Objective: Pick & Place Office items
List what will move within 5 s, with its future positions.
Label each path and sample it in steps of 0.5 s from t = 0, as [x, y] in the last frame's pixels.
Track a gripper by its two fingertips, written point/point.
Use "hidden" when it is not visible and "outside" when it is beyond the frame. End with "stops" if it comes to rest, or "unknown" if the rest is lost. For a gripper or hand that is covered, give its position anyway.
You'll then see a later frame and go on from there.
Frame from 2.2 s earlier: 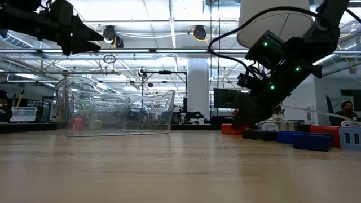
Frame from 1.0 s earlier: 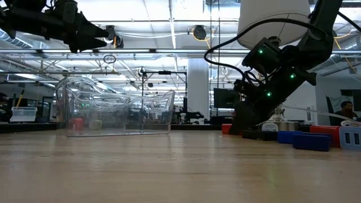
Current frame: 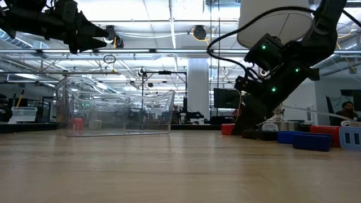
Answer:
red wall charger: [234, 129] [227, 97] [223, 79] [225, 58] [228, 35] [228, 26] [220, 44] [213, 41] [209, 38] stops
robot's left gripper: [107, 46]/[109, 37] [110, 53]/[112, 44] [110, 53]/[113, 44] [111, 51]/[113, 42] [111, 51]/[113, 41] [111, 51]/[113, 41] [121, 52]/[122, 34] [146, 52]/[146, 29] [181, 46]/[185, 22] [203, 50]/[210, 26] [210, 49]/[216, 25]
robot's right gripper: [232, 132]/[236, 131] [223, 97]/[227, 99] [222, 78]/[224, 83] [219, 53]/[217, 64] [228, 28]/[218, 43] [233, 13]/[220, 31] [218, 45]/[215, 53] [211, 44]/[215, 40] [208, 44]/[212, 37] stops

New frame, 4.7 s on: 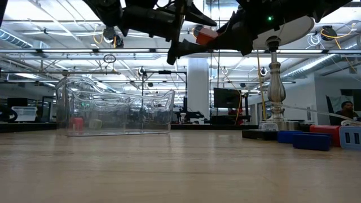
red wall charger: [209, 38] [209, 39] [209, 39] [209, 40] [209, 40] [209, 40] [209, 41] [209, 41] [209, 41] [207, 41] [191, 45]
robot's left gripper: [209, 49]/[216, 25] [210, 49]/[216, 25] [210, 47]/[216, 28] [211, 43]/[214, 33] [210, 45]/[215, 30] [211, 43]/[214, 33] [210, 46]/[214, 33] [210, 46]/[214, 35] [210, 46]/[213, 35] [210, 45]/[213, 36] [192, 39]/[194, 32]
robot's right gripper: [208, 44]/[212, 37] [208, 46]/[212, 39] [208, 46]/[212, 39] [208, 46]/[212, 39] [209, 47]/[212, 40] [209, 47]/[212, 40] [209, 47]/[212, 40] [209, 47]/[212, 40] [209, 47]/[212, 40] [208, 46]/[213, 40] [211, 46]/[221, 40]

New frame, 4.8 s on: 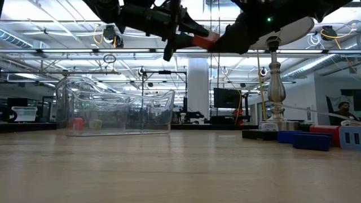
red wall charger: [205, 41] [169, 52] [133, 64] [102, 77] [85, 94] [79, 99] [81, 122] stops
robot's left gripper: [205, 41]/[207, 34] [172, 36]/[175, 31] [139, 62]/[143, 58] [96, 75]/[102, 74] [80, 91]/[87, 91] [75, 97]/[82, 96] [73, 98]/[86, 96] [73, 98]/[85, 97] [93, 96]/[101, 94] [103, 61]/[104, 56] [88, 40]/[87, 34]
robot's right gripper: [210, 48]/[218, 41] [215, 31]/[223, 31] [220, 25]/[226, 29] [220, 29]/[227, 32] [220, 31]/[227, 35] [220, 31]/[227, 34] [220, 31]/[227, 34] [218, 26]/[226, 32] outside/[226, 8] outside outside/[345, 97]

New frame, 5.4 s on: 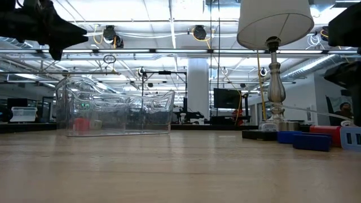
light grey USB charger: [353, 139] [346, 139] [348, 139] [345, 139] [339, 108] [313, 72] [270, 48] [239, 47] [222, 50] [214, 57] [208, 58]
robot's left gripper: [88, 40]/[86, 34] [89, 49]/[88, 43] [89, 49]/[88, 43] [89, 49]/[88, 43] [89, 49]/[88, 43] [89, 49]/[88, 43] [99, 46]/[97, 39] [112, 50]/[110, 44] [119, 56]/[118, 50] [120, 58]/[120, 52] [132, 51]/[132, 38]
robot's right gripper: outside outside/[357, 145] outside/[349, 143] outside/[351, 142] outside/[341, 118] [320, 65]/[301, 76] [267, 44]/[256, 54] [237, 45]/[230, 51] [219, 50]/[216, 52] [211, 57]/[211, 53] [206, 63]/[207, 52]

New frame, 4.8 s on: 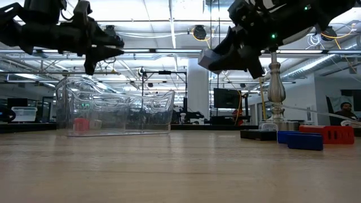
light grey USB charger: [212, 61] [203, 53] [203, 50] [203, 48] [203, 48] [203, 49] [203, 49] [200, 50] [195, 51] [174, 54] [142, 59]
robot's left gripper: [125, 51]/[125, 44] [150, 58]/[152, 39] [189, 46]/[195, 28] [200, 53]/[208, 37] [199, 52]/[207, 39] [200, 51]/[206, 41] [199, 53]/[205, 43] [200, 53]/[205, 44] [199, 54]/[203, 46] [169, 41]/[174, 36] [140, 52]/[145, 49]
robot's right gripper: [209, 65]/[210, 55] [201, 58]/[203, 46] [201, 54]/[203, 42] [202, 53]/[204, 42] [202, 53]/[204, 42] [202, 54]/[204, 42] [202, 54]/[204, 42] [202, 54]/[204, 42] [200, 52]/[205, 42] [209, 31]/[215, 26] [218, 24]/[224, 22]

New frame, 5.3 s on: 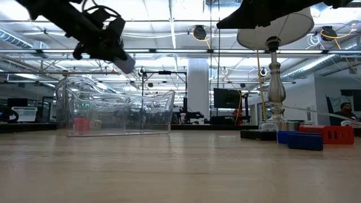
red wall charger: [82, 125] [82, 125] [82, 125] [82, 125] [82, 125] [82, 125] [81, 125] [85, 117] [89, 120] [92, 125] [92, 125]
light grey USB charger: [123, 61] [98, 76] [92, 88] [90, 101] [91, 106] [92, 111] [94, 116] [99, 117] [102, 121] [105, 126] [105, 126]
clear plastic organizer: [115, 109] [115, 109] [115, 109] [115, 109] [115, 109] [115, 109] [115, 109] [122, 109] [126, 108] [126, 108] [117, 108]
robot's left gripper: [121, 61]/[126, 58] [95, 76]/[101, 74] [90, 84]/[97, 82] [90, 98]/[97, 97] [91, 110]/[98, 108] [90, 113]/[98, 112] [90, 114]/[101, 112] [104, 105]/[113, 103] [98, 88]/[105, 86] [108, 73]/[111, 71] [112, 38]/[112, 38]
robot's right gripper: [218, 24]/[224, 23] [218, 23]/[224, 23] [218, 23]/[224, 22] [215, 21]/[221, 21] [215, 21]/[221, 22] [215, 22]/[221, 22] [215, 22]/[221, 22] [216, 23]/[221, 24] [216, 23]/[221, 24] [216, 14]/[211, 26] [186, 74]/[184, 77]

